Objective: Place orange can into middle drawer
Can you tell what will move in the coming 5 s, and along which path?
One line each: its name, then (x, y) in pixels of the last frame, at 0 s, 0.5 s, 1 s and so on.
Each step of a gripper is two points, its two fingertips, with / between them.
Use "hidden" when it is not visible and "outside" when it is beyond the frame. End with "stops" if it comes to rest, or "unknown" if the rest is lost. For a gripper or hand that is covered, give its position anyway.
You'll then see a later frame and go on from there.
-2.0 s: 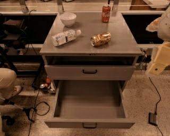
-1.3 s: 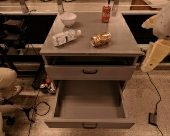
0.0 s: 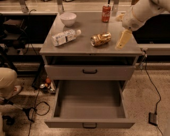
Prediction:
orange can: (101, 39) (101, 39) (101, 39) (101, 39) (101, 39) (100, 39) (100, 39) (111, 40) (119, 49) (122, 59) (121, 67)
robot gripper: (117, 49)/(116, 19) (109, 48)/(106, 21) (106, 49)/(103, 23) (104, 49)/(101, 26) (103, 49)/(100, 30) (102, 47)/(100, 31) (101, 45)/(100, 33) (112, 46)/(110, 33) (120, 55)/(117, 42) (122, 66)/(120, 52) (121, 74)/(119, 62)

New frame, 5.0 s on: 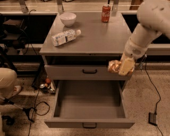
orange can: (121, 67) (113, 86) (107, 92) (104, 94) (103, 95) (100, 96) (98, 97) (94, 99) (92, 99) (90, 100) (90, 100)
robot gripper: (121, 74)/(119, 62) (113, 92)/(111, 82) (106, 98)/(106, 89) (103, 100)/(103, 91) (101, 100)/(102, 92) (98, 101)/(100, 93) (96, 102)/(97, 95) (92, 103)/(94, 96) (90, 104)/(92, 97) (88, 104)/(90, 97) (87, 104)/(90, 97)

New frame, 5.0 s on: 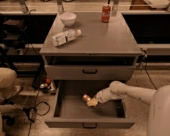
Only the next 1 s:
orange can: (90, 100) (89, 98) (92, 93)
robot gripper: (87, 104)/(90, 97) (90, 106)/(94, 94) (95, 108)/(100, 94)

